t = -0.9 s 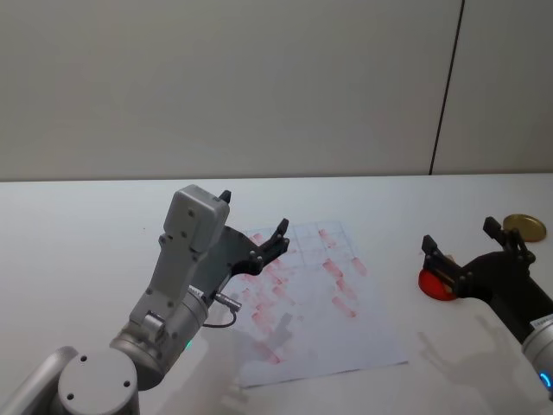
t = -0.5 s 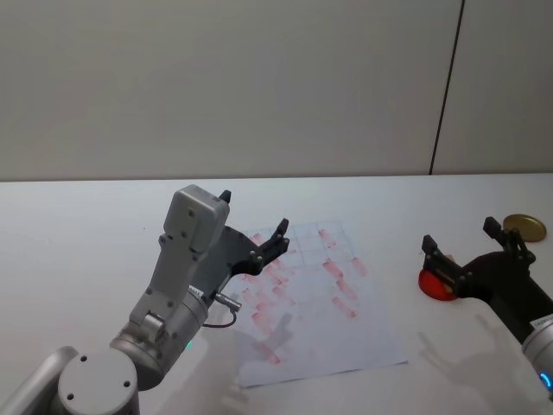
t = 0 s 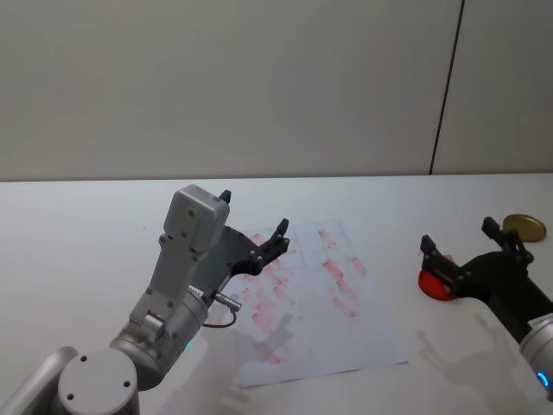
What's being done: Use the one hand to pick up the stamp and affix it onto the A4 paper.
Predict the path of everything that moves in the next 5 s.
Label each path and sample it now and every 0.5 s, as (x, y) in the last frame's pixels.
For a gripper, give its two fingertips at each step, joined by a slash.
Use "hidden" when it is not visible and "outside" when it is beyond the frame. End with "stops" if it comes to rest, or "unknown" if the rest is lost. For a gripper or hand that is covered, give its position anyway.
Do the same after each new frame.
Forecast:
wooden stamp: (445, 273) (445, 273) (445, 273) (445, 273) (445, 273) (444, 271) (442, 260) (418, 256) (364, 262) (331, 281) (324, 294)
robot's right gripper: (423, 243)/(480, 225) (399, 252)/(455, 239) (394, 258)/(449, 250) (412, 261)/(467, 256) (418, 266)/(470, 261) (428, 268)/(456, 265) (439, 263)/(452, 262) (414, 237)/(426, 235) (351, 245)/(362, 242) (320, 277)/(331, 274) (316, 294)/(327, 291)

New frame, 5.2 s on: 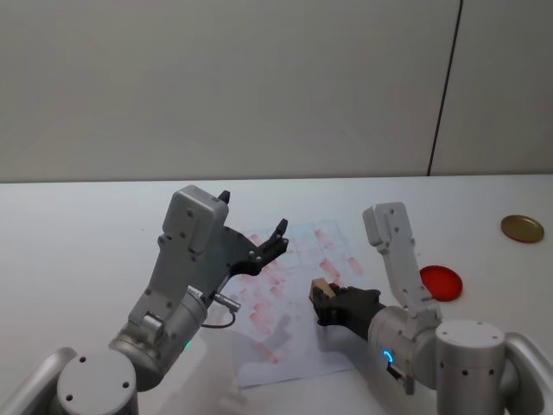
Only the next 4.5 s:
wooden stamp: (322, 297) (315, 300) (313, 297) (319, 276) (342, 241) (387, 237) (419, 251) (434, 266) (437, 272) (437, 272)
robot's right gripper: (315, 296)/(325, 294) (307, 304)/(317, 301) (304, 304)/(314, 300) (307, 277)/(318, 272) (329, 235)/(340, 229) (380, 230)/(392, 225) (413, 249)/(424, 246) (425, 261)/(436, 258) (421, 262)/(453, 256) unknown

